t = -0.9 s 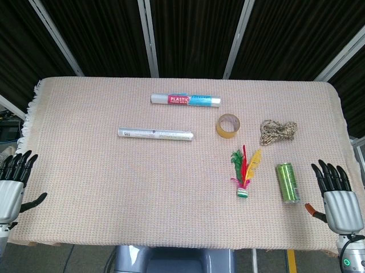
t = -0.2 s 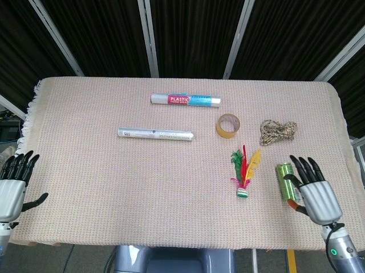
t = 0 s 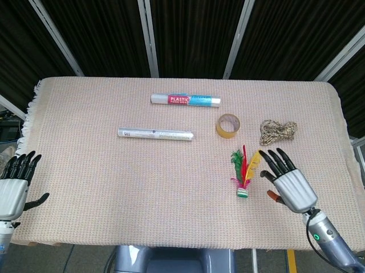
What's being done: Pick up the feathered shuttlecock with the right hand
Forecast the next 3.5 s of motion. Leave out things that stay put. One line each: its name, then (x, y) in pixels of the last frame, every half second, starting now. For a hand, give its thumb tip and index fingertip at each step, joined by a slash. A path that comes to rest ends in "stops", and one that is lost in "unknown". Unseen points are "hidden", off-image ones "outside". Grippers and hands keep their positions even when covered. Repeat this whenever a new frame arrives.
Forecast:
colorful feathered shuttlecock: (245, 172) (245, 172) (245, 172) (245, 173) (249, 176) (261, 183) (271, 202) (270, 208)
left robot hand: (49, 194)/(40, 155) (48, 193)/(40, 154) (50, 193)/(43, 155) (54, 194)/(48, 157) (55, 194)/(50, 156) (55, 194)/(51, 156) (61, 196)/(58, 158) (64, 196)/(61, 158)
right robot hand: (268, 192)/(261, 175) (255, 177)/(243, 159) (254, 168)/(240, 152) (253, 168)/(240, 153) (253, 169)/(244, 159) (266, 181)/(261, 170) (275, 200)/(271, 190) (271, 214)/(263, 206)

